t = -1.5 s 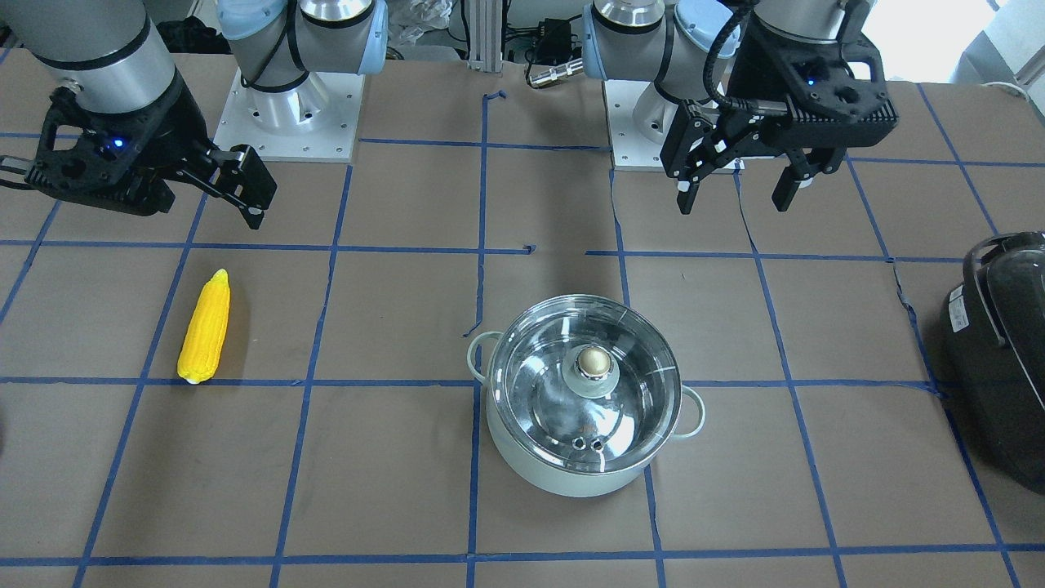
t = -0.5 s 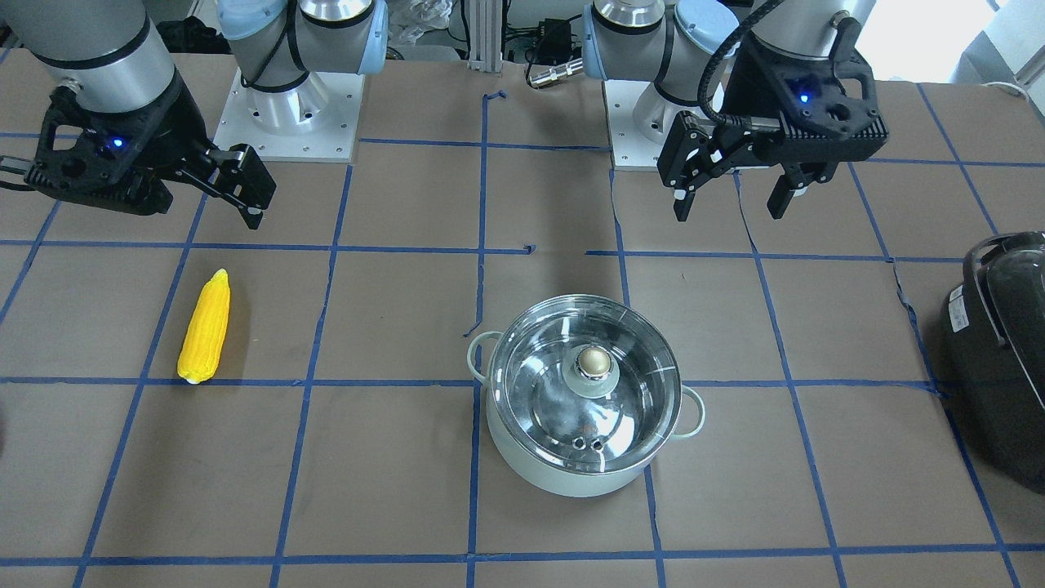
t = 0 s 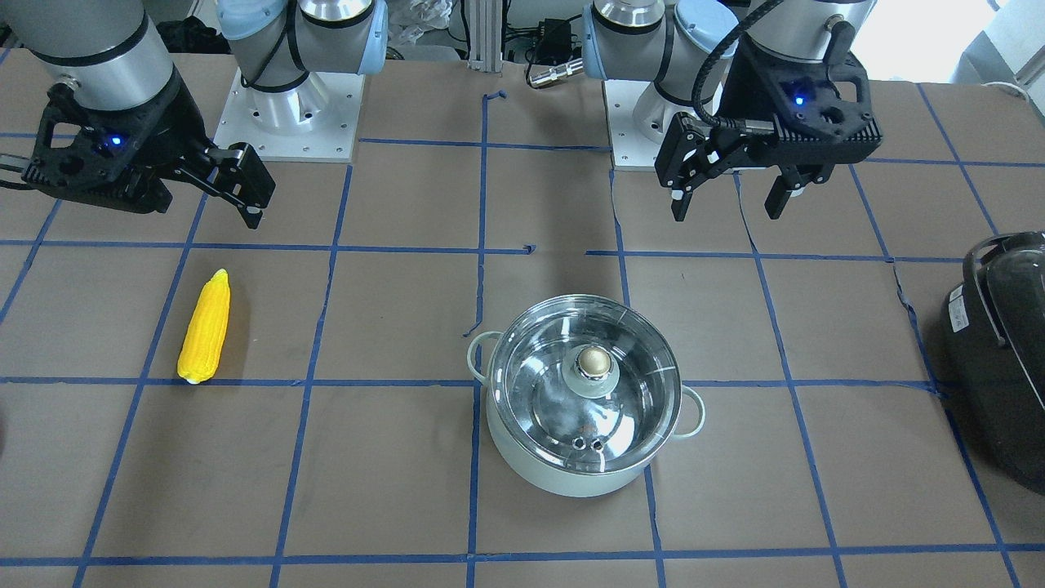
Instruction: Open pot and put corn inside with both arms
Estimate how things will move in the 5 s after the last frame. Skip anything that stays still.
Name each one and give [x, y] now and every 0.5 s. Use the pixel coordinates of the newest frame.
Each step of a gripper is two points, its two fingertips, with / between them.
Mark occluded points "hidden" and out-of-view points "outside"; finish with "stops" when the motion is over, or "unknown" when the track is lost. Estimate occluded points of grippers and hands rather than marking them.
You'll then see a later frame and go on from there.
glass pot lid: [586, 379] [586, 379] [586, 379] [586, 379] [586, 379] [586, 379] [586, 379] [585, 378] [583, 376] [640, 379] [714, 382]
robot's left gripper: [766, 214]/[680, 216] [763, 212]/[679, 215] [755, 226]/[671, 229] [679, 307]/[599, 312] [643, 354]/[569, 358] [634, 362]/[564, 367] [621, 366]/[572, 370] [611, 370]/[567, 373] [606, 372]/[569, 373] [665, 353]/[624, 353] [796, 367]/[758, 368]
robot's right gripper: [254, 221]/[171, 206] [254, 222]/[171, 207] [253, 222]/[169, 207] [254, 222]/[171, 207] [254, 222]/[171, 207] [253, 222]/[170, 207] [252, 223]/[169, 207] [252, 226]/[170, 210] [251, 227]/[169, 212] [252, 229]/[170, 214] [229, 246]/[148, 234]

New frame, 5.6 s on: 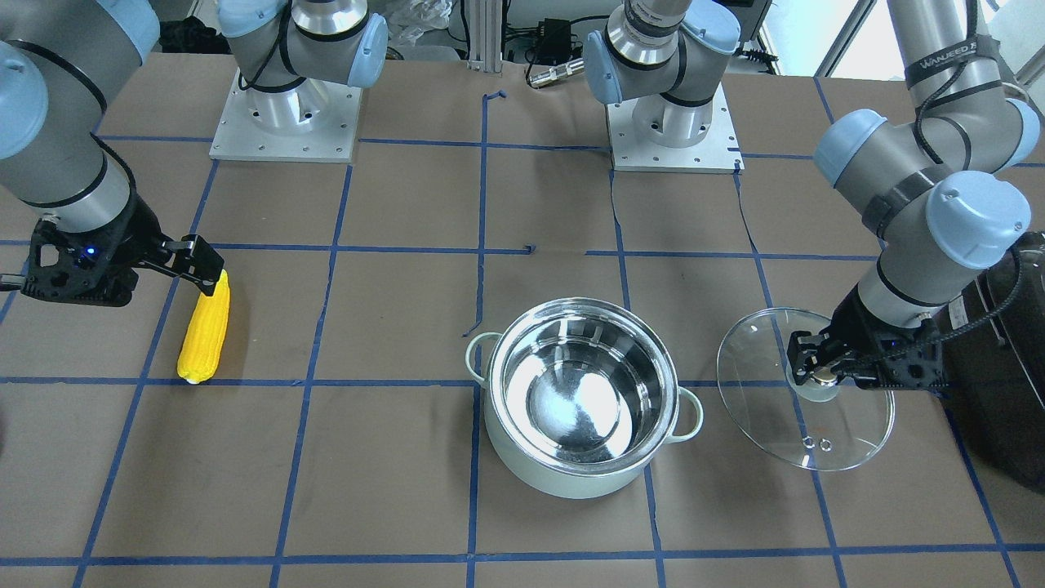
yellow corn cob: [204, 328] [204, 328] [203, 329] [199, 332] [236, 344] [290, 359] [395, 370] [501, 379] [539, 391] [569, 401] [575, 402]
robot's left gripper: [830, 380]/[796, 380] [824, 375]/[794, 376] [818, 377]/[788, 378] [843, 378]/[786, 379] [878, 333]/[807, 336] [837, 234]/[757, 237] [812, 194]/[732, 197] [774, 188]/[694, 191] [771, 188]/[691, 191] [780, 209]/[698, 214] [782, 213]/[700, 217]
robot's right gripper: [210, 289]/[138, 283] [229, 308]/[165, 307] [239, 320]/[179, 322] [229, 331]/[190, 331] [201, 353]/[171, 352] [290, 363]/[260, 358] [442, 378]/[413, 374] [533, 377]/[506, 375] [566, 386]/[538, 387] [602, 373]/[538, 379] [559, 376]/[482, 378]

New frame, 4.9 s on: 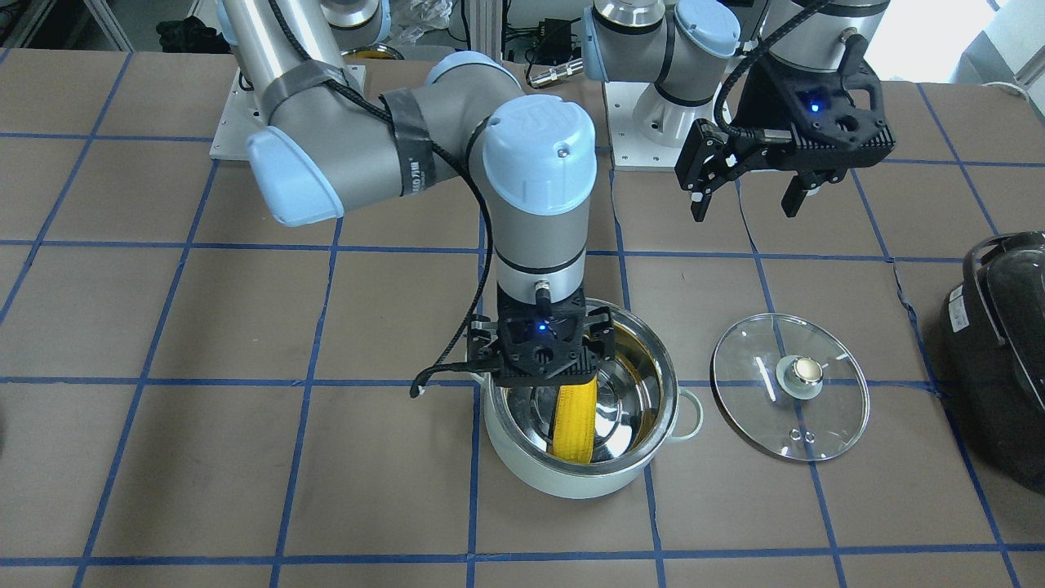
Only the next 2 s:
robot's right gripper: [575, 373]/[499, 376] [379, 362]/[293, 356] [277, 273]/[195, 265] [274, 230]/[191, 223] [275, 215]/[190, 214]

